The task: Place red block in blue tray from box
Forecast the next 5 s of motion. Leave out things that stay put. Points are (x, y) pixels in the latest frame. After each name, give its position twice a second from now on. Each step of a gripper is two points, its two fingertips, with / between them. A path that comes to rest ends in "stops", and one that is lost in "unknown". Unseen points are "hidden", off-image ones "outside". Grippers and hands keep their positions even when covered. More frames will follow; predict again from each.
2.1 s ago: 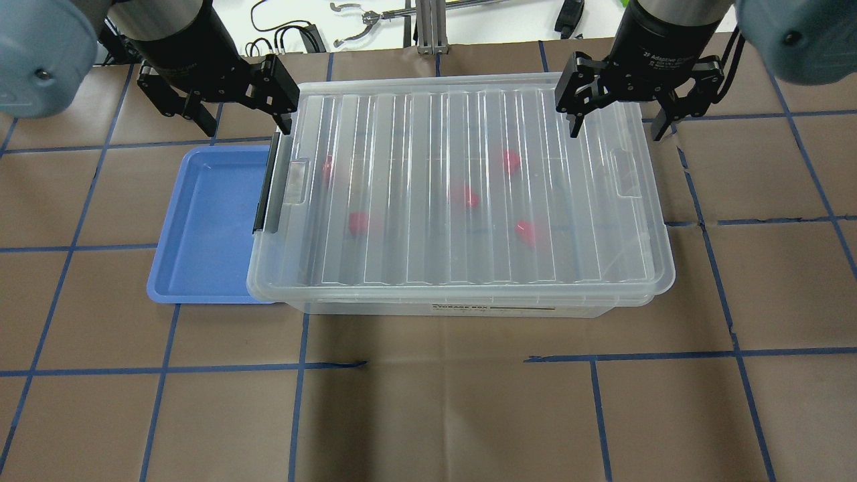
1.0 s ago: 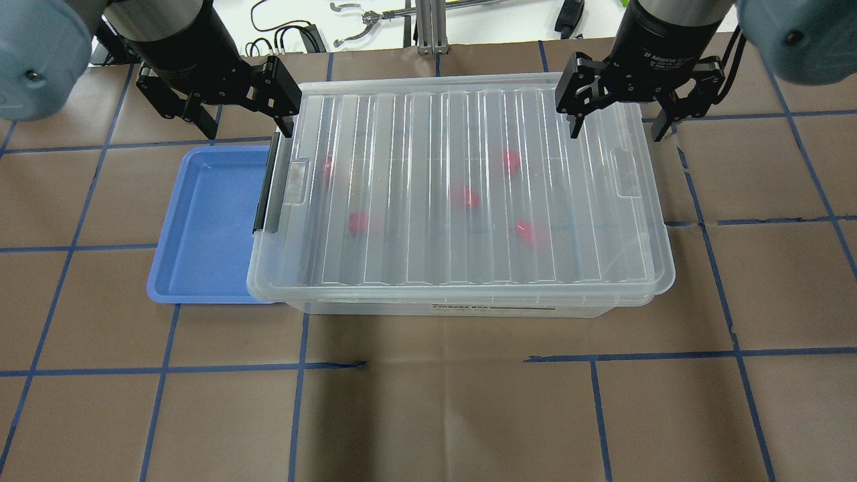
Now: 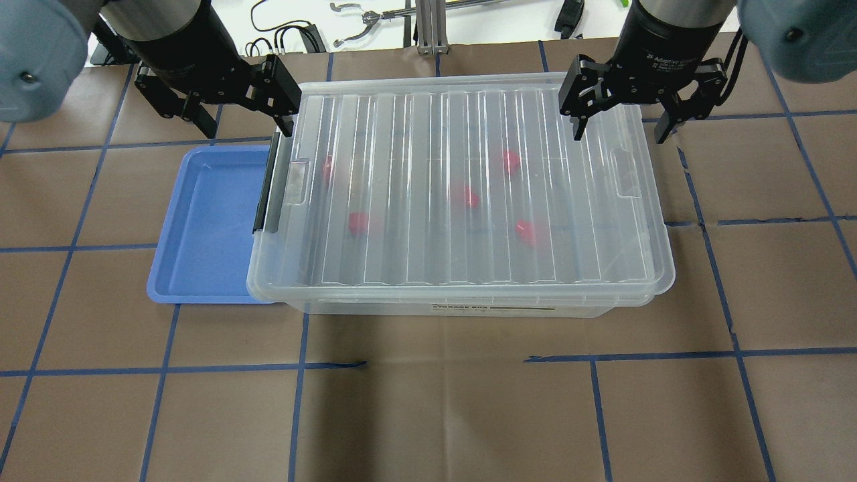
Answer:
clear plastic box lid: (462, 185) (462, 185) (462, 185) (462, 185) (463, 185) (469, 184) (490, 181) (514, 181) (533, 181) (549, 182) (566, 182)
robot's right gripper: (579, 135)/(653, 138) (615, 134)/(688, 136) (645, 154)/(713, 157) (645, 176)/(708, 178) (640, 192)/(700, 195) (648, 201)/(706, 205) (669, 195)/(728, 197) (696, 195)/(755, 194) (715, 197)/(774, 195) (735, 194)/(796, 186) (752, 190)/(813, 179)

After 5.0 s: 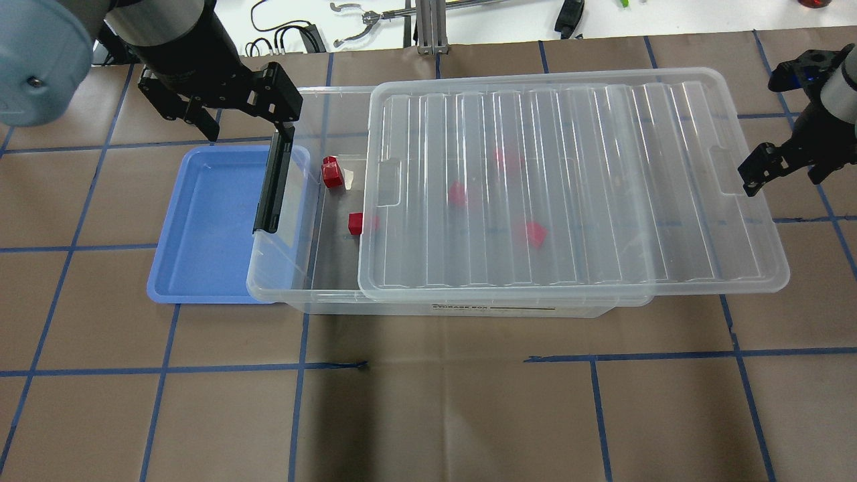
clear plastic box lid: (565, 182) (588, 183) (611, 183) (614, 184) stops
red block: (363, 224) (363, 224) (363, 224) (363, 224) (363, 224) (363, 224) (363, 224) (364, 224) (365, 224) (358, 214) (347, 202)
robot's left gripper: (219, 135)/(288, 135) (227, 135)/(290, 149) (240, 129)/(288, 161) (265, 122)/(279, 174) (304, 135)/(297, 188) (332, 157)/(322, 205) (358, 182)/(348, 225) (369, 198)/(360, 239) (371, 210)/(364, 245) (370, 216)/(367, 234) (357, 198)/(354, 215)
robot's right gripper: (751, 190)/(812, 179) (776, 191)/(836, 178) (799, 193)/outside (815, 187)/outside (804, 146)/outside (716, 117)/(792, 118) (625, 124)/(700, 127) (573, 137)/(649, 140) (567, 140)/(642, 142) (576, 142)/(650, 143) (576, 143)/(650, 144)

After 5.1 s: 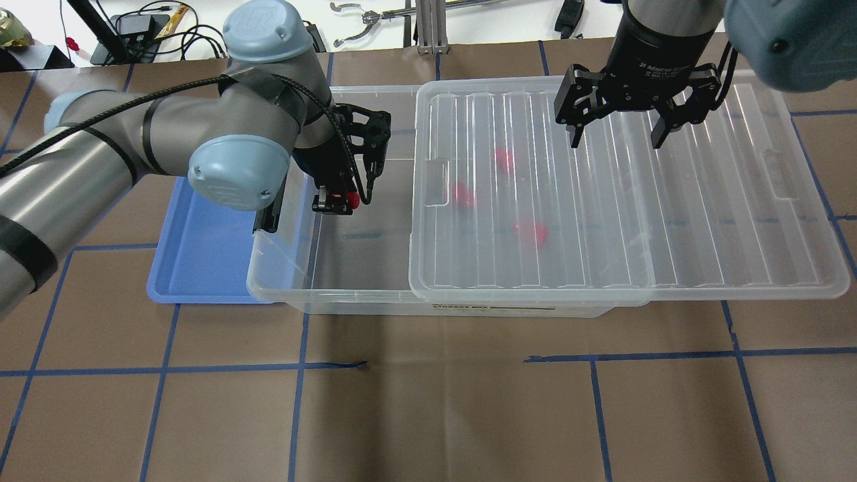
red block: (344, 198) (272, 188) (220, 185) (221, 201) (223, 216) (228, 228) (234, 234) stops
robot's left gripper: (349, 194)/(346, 211) (286, 180)/(282, 199) (214, 178)/(207, 197) (211, 194)/(203, 211) (229, 216)/(222, 232) (235, 216)/(224, 239) (223, 195)/(207, 235) (198, 178)/(191, 223) (207, 139)/(227, 182) (205, 143)/(258, 171) (193, 145)/(263, 152)
robot's right gripper: (576, 143)/(650, 144) (576, 143)/(651, 144) (576, 142)/(651, 144) (577, 142)/(652, 143) (589, 137)/(663, 138) (662, 121)/(736, 118) (756, 113)/(829, 108) (824, 126)/outside outside outside (844, 204)/outside

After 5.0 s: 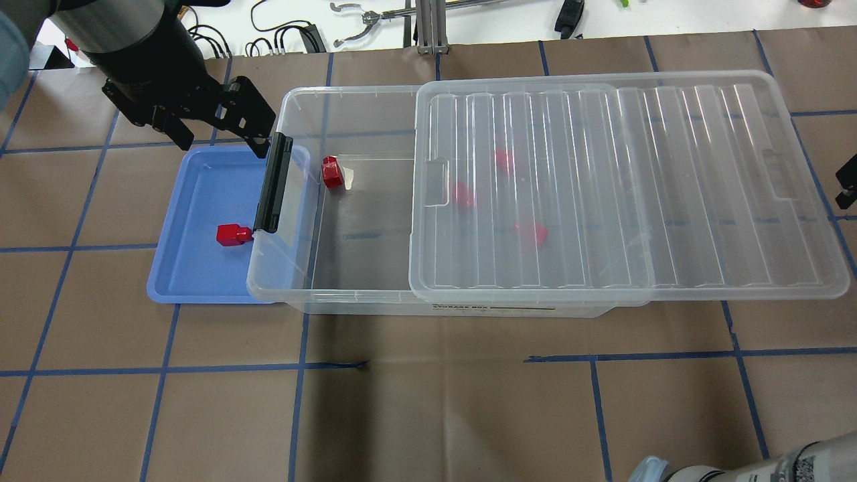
clear plastic box lid: (619, 185) (619, 185) (605, 183) (587, 182) (559, 182) (534, 183) (508, 184) (486, 185) (464, 185) stops
robot's right gripper: (845, 203)/outside (833, 204)/outside (817, 200)/outside (787, 201)/(848, 202) (759, 193)/(819, 195) (731, 193)/(790, 196) (707, 191)/(765, 194) (681, 189)/(738, 191) (664, 188)/(721, 189) (675, 171)/(736, 171) (665, 139)/(734, 140)

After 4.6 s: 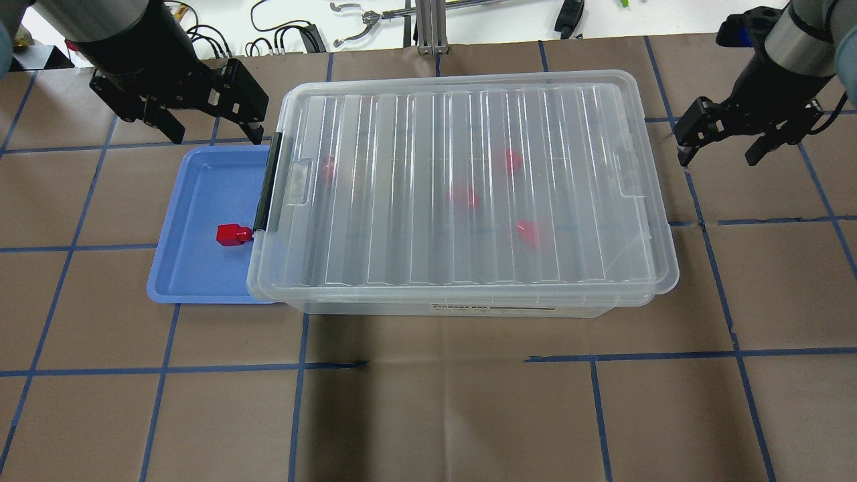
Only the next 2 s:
robot's right gripper: (681, 162)/(743, 162) (647, 131)/(719, 133) (581, 137)/(656, 142) (580, 154)/(655, 158) (584, 151)/(661, 154)

